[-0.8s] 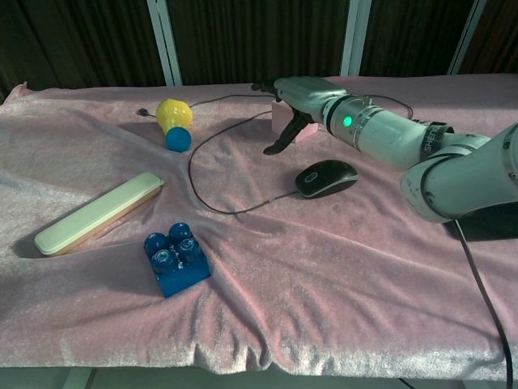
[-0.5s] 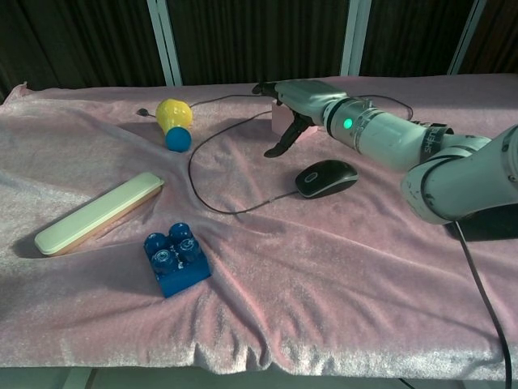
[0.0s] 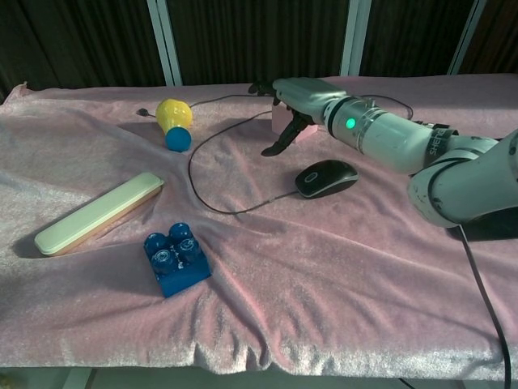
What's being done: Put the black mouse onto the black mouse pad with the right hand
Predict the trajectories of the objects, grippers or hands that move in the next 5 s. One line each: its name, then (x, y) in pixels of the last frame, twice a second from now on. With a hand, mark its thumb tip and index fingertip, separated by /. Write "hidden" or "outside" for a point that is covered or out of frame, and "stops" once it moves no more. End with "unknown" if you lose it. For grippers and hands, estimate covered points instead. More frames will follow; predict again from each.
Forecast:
black wired mouse: (326, 178) (326, 178) (326, 178) (326, 178) (326, 178) (329, 175) (382, 143) (458, 161) (465, 173) (495, 176) (490, 174)
right robot hand: (262, 154)/(249, 92) (292, 162)/(274, 108) (321, 175)/(295, 127) (334, 192)/(306, 148) (325, 199)/(303, 160) (326, 194)/(314, 161) (380, 164)/(367, 126) (455, 182)/(444, 148) (465, 192)/(448, 146) (502, 194)/(482, 154) outside

